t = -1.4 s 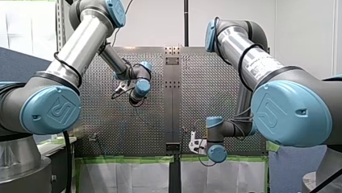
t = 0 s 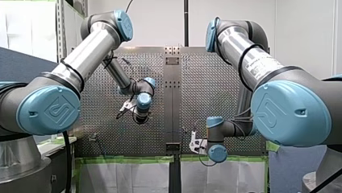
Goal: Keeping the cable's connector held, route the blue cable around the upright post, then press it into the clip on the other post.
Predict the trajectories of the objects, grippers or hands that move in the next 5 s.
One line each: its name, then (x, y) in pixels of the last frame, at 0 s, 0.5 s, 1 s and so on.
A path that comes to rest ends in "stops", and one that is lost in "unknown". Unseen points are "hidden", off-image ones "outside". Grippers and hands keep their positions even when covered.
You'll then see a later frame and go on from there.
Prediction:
robot's left gripper: (142, 119) (148, 126) (154, 131) (162, 133) (168, 134) (173, 134) (175, 133) (175, 132) (174, 132) (177, 131) (179, 134)

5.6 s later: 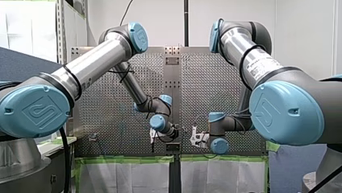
robot's right gripper: (205, 137) (207, 135) (208, 136) (210, 140) (209, 138) (210, 133) (212, 130) (216, 128) (216, 128) (217, 129) (220, 130)

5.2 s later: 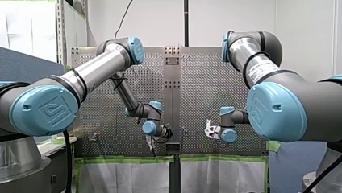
robot's left gripper: (172, 134) (171, 130) (171, 135) (174, 137) (179, 134) (179, 135) (180, 134) (183, 134) (183, 134) (184, 134) (185, 126)

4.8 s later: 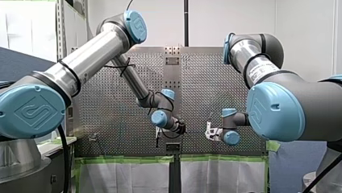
thin blue cable: (151, 129) (151, 125) (151, 122) stops
robot's left gripper: (185, 130) (182, 119) (175, 109) (169, 103) (163, 101) (155, 98) stops

